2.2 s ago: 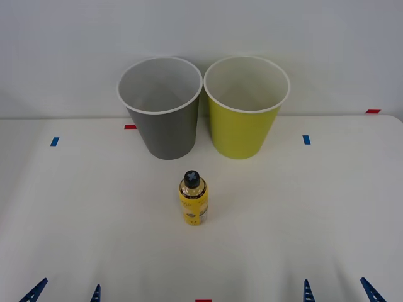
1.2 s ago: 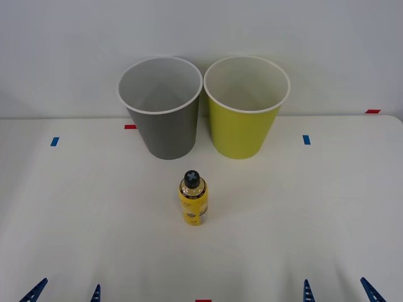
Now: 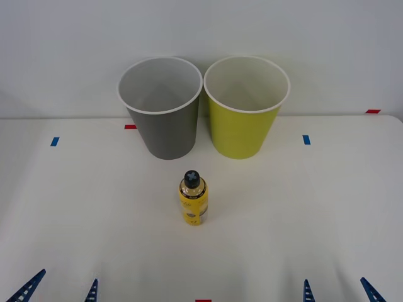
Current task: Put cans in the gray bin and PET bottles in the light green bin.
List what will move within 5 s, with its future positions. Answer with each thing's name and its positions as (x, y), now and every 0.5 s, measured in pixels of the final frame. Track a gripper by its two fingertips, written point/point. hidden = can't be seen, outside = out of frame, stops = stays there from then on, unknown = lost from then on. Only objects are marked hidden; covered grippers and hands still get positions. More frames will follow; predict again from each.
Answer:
yellow PET bottle with black cap: (193, 199) (193, 199) (193, 199) (193, 199) (193, 199) (193, 199) (193, 199) (193, 199) (194, 199) (190, 194) (180, 179)
robot's left gripper: (95, 281)/(46, 271) (133, 260)/(93, 236) (157, 247)/(122, 219) (182, 233)/(148, 204) (197, 221)/(163, 195) (213, 212)/(178, 187) (220, 205)/(185, 180) (224, 196)/(190, 173) (213, 189)/(201, 181) (206, 182)/(197, 176) (195, 166)/(185, 160)

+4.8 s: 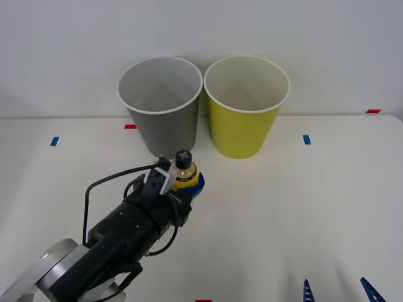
yellow PET bottle with black cap: (185, 186) (173, 168) (166, 132) (163, 90) (183, 36) (217, 10) (245, 15) (261, 29) (253, 60) (245, 90) (242, 104)
robot's left gripper: (198, 171)/(188, 166) (189, 153)/(178, 148) (183, 123)/(172, 118) (185, 78)/(173, 72) (200, 15)/(188, 12) outside outside (282, 3)/(270, 0) (279, 5)/(262, 0) (285, 9)/outside (250, 27)/(209, 11)

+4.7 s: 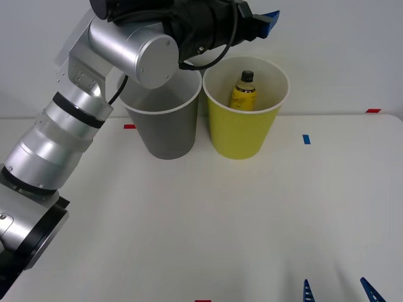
robot's left gripper: (277, 14)/(234, 2) (231, 45)/(191, 27) (195, 86)/(154, 66) (171, 133)/(128, 111) (149, 168)/(106, 153) (152, 157)/(109, 141) (133, 179)/(89, 161) (121, 205)/(76, 191) (114, 228)/(69, 215) (100, 273)/(53, 263) (91, 290)/(43, 281)

